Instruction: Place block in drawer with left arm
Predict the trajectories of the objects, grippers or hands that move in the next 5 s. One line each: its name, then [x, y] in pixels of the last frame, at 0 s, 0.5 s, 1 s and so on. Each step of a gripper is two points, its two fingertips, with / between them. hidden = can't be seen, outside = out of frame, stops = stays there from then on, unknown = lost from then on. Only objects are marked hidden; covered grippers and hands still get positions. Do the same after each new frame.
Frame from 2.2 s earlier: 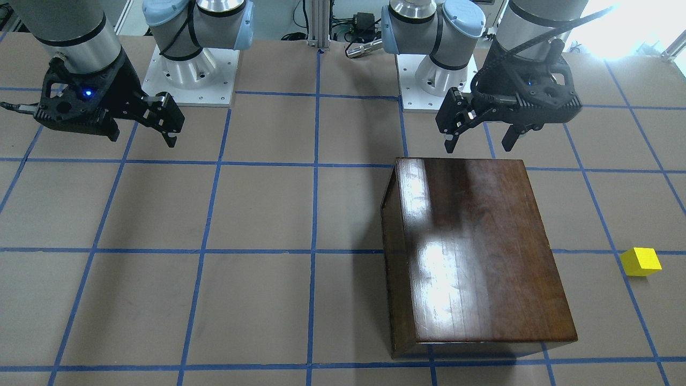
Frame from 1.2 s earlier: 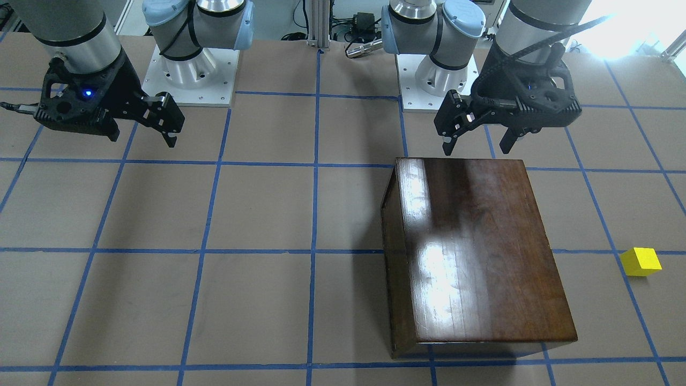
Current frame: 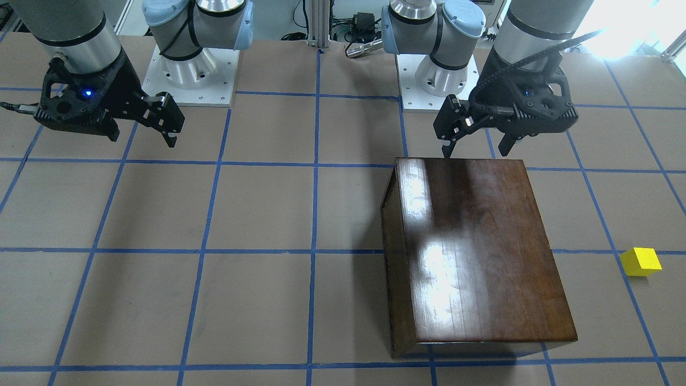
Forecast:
robot's left gripper: [498, 154]/[446, 156] [499, 154]/[447, 156] [500, 155]/[448, 156] [514, 162]/[463, 164] [554, 169]/[505, 173] [591, 183]/[544, 184] [610, 203]/[566, 201] [607, 219]/[568, 215] [593, 234]/[561, 228] [578, 246]/[549, 238] [570, 250]/[543, 242]

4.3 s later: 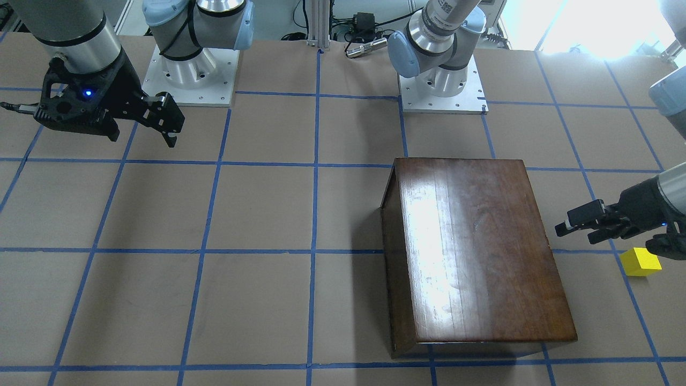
wooden drawer: hidden hidden hidden hidden hidden [552, 253] [555, 253] [561, 253] [564, 253] [567, 254] [570, 254]
robot's left gripper: [586, 240]/[555, 233] [572, 248]/[545, 241] [569, 251]/[542, 244] [564, 253]/[537, 246] [563, 254]/[539, 248] [567, 253]/[543, 248] [572, 251]/[548, 246] [583, 248]/[558, 243] [588, 247]/[564, 243] [592, 247]/[567, 243] [599, 245]/[573, 241]

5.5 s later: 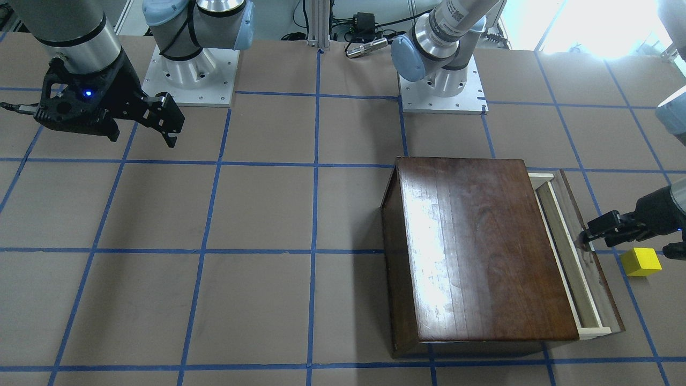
robot's left gripper: [605, 243]/[579, 240] [610, 241]/[583, 238] [615, 240]/[587, 237] [620, 240]/[592, 237] [622, 240]/[593, 237] [650, 232]/[615, 230] [681, 223]/[644, 220] outside/[652, 230] [685, 249]/[648, 246] [673, 257]/[638, 253] [660, 260]/[627, 256]

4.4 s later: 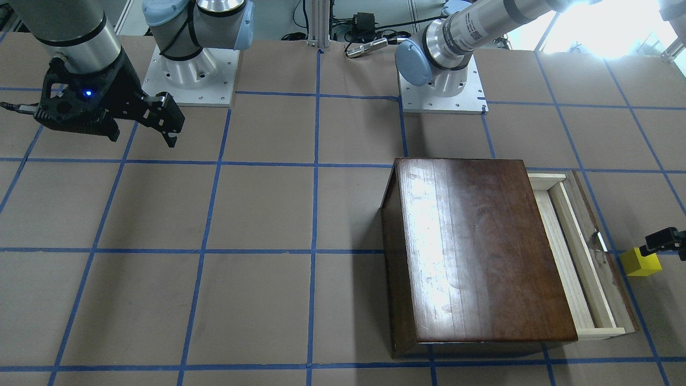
yellow block: [641, 262] [641, 262] [641, 262] [641, 262] [646, 259] [650, 256] [656, 246] [661, 228] [666, 211] [633, 222] [600, 233]
robot's left gripper: [676, 257]/[640, 253] [662, 259]/[629, 255] [660, 261]/[627, 258] [657, 263]/[626, 260] [649, 263]/[629, 261] [652, 261]/[632, 258] [672, 243]/[650, 241] [685, 217]/[662, 215] [678, 212]/[653, 209] [649, 221]/[623, 219] [609, 233]/[583, 232]

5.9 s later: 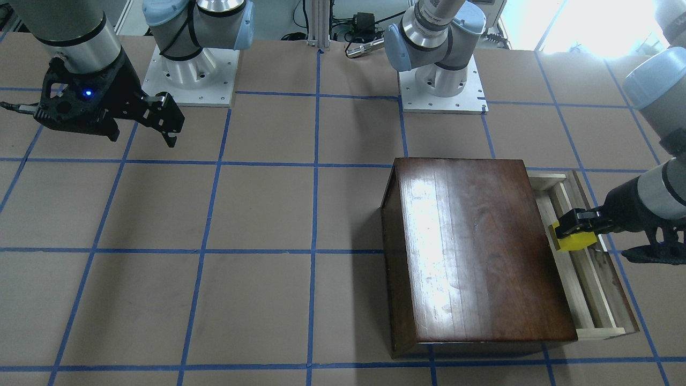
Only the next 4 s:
robot's left gripper: [577, 234]/[554, 234] [566, 237]/[544, 238] [565, 239]/[542, 240] [576, 236]/[545, 236] [592, 224]/[551, 224] [612, 187]/[565, 186] [564, 162]/[512, 161] [517, 157]/[463, 157] [509, 159]/[454, 158]

